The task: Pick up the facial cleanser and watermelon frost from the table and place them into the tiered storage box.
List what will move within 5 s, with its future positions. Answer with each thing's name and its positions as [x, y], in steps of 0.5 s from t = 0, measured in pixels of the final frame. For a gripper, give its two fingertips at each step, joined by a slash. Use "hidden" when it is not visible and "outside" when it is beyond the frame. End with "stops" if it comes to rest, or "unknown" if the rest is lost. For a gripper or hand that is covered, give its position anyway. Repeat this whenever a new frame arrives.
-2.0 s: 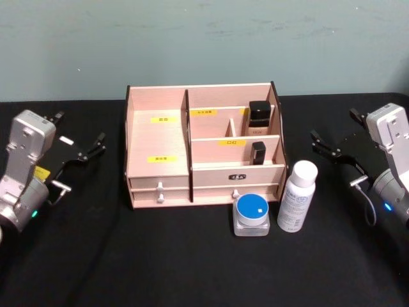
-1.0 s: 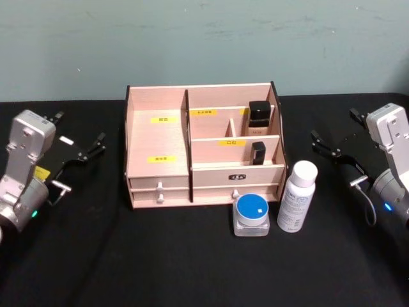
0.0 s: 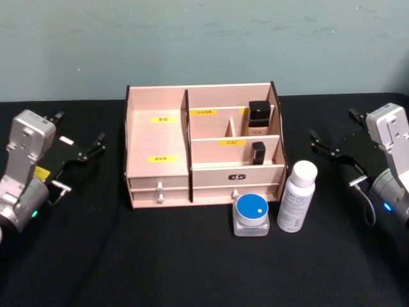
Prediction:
robot's right gripper: [315, 134]/[351, 113] [325, 122]/[365, 98] [328, 133]/[370, 108] [318, 168]/[356, 143] [309, 193]/[345, 170] [297, 201]/[330, 178] [290, 200]/[322, 179] [282, 195]/[314, 175] [279, 194]/[311, 173] [281, 192]/[309, 174] [286, 189]/[305, 176]

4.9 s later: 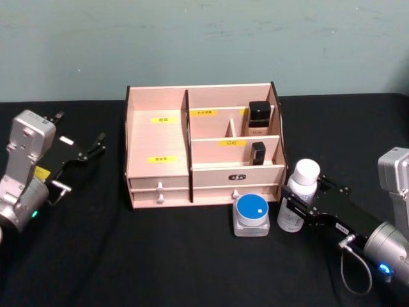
white bottle: [298, 196] [300, 195] [289, 172] [262, 145] [241, 122] [230, 103] [224, 93] [217, 96] [216, 103] [215, 110] [214, 115]
robot's right gripper: [286, 189]/[305, 176] [287, 188]/[306, 175] [275, 165]/[294, 149] [246, 137]/[265, 119] [222, 117]/[241, 101] [214, 97]/[233, 81] [210, 87]/[228, 73] [203, 90]/[221, 76] [201, 98]/[219, 84] [201, 107]/[218, 94] [200, 111]/[217, 98]

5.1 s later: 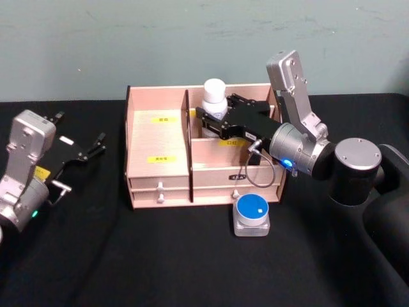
robot's right gripper: [200, 112]/[218, 98] [196, 116]/[224, 94] [199, 100]/[228, 77] [213, 94]/[244, 68] [227, 144]/[258, 115] [256, 201]/[287, 170] [261, 233]/[291, 204] [253, 229]/[282, 201] [244, 228]/[273, 201] [241, 224]/[270, 197] [238, 223]/[266, 196]

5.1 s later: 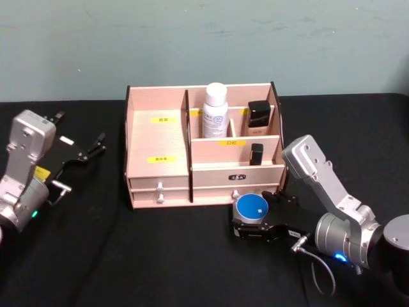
clear jar with blue lid: [251, 216] [251, 216] [250, 216] [250, 216] [242, 206] [219, 182] [186, 160] [168, 144] [160, 136] [160, 138] [161, 140]
robot's right gripper: [238, 223]/[266, 196] [238, 223]/[266, 197] [240, 220]/[263, 199] [241, 219]/[261, 200] [239, 214]/[259, 195] [210, 183]/[230, 161] [176, 166]/[196, 142] [159, 146]/[179, 124] [152, 139]/[171, 118] stops

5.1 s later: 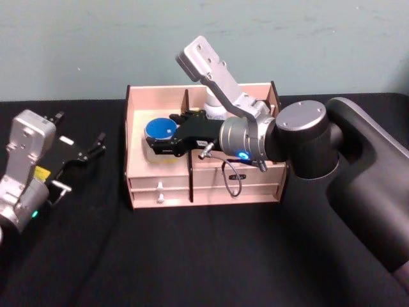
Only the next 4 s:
robot's right gripper: [153, 141]/[173, 120] [149, 140]/[176, 112] [159, 109]/[190, 79] [237, 72]/[279, 50] [298, 83]/[343, 70] [297, 110]/[339, 99] [297, 108]/[339, 96] stops

